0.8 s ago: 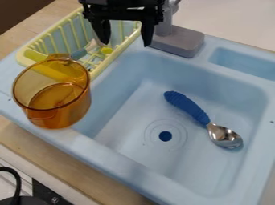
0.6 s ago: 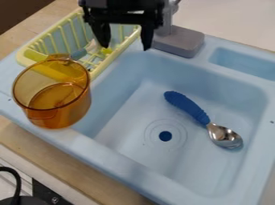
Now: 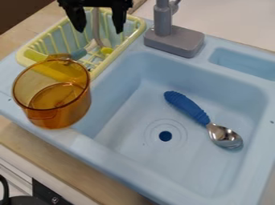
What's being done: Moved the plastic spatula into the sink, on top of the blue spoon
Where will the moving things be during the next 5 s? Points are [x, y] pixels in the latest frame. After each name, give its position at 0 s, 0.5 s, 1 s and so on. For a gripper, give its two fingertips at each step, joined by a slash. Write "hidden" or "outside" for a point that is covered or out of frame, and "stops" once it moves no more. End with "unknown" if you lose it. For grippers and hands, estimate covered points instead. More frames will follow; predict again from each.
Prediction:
white plastic spatula with teal handle: [89, 46] [89, 46] [89, 46] [89, 46] [81, 41] [80, 31] [77, 21] [72, 14] [74, 13] [95, 30] [118, 54]
yellow and grey utensil: [99, 34] [99, 34] [99, 34] [99, 34] [99, 34] [99, 36] [99, 39] [98, 41] [98, 42] [98, 42] hidden
black robot gripper: [81, 32]/[119, 33] [72, 33]/[109, 37] [69, 45]/[102, 50] [67, 57]/[94, 62] [66, 54]/[85, 58] [69, 46]/[84, 52] [64, 38]/[81, 43] [59, 33]/[76, 37] [63, 35]/[81, 38] [81, 52]/[102, 55] [103, 76]/[125, 81]

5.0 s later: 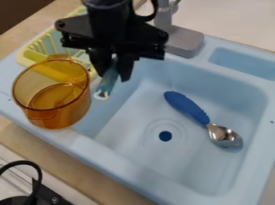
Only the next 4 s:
white plastic spatula with teal handle: [118, 54] [151, 83] [196, 93] [220, 91] [228, 90] [227, 97] [222, 100] [220, 101] [220, 101]
black robot gripper: [103, 76]/[125, 81] [130, 100]/[153, 108] [175, 109]/[197, 117] [202, 110]/[222, 116] [211, 110]/[231, 115] [209, 117]/[228, 122] [196, 123]/[225, 130] [185, 119]/[223, 128] [170, 104]/[215, 116]

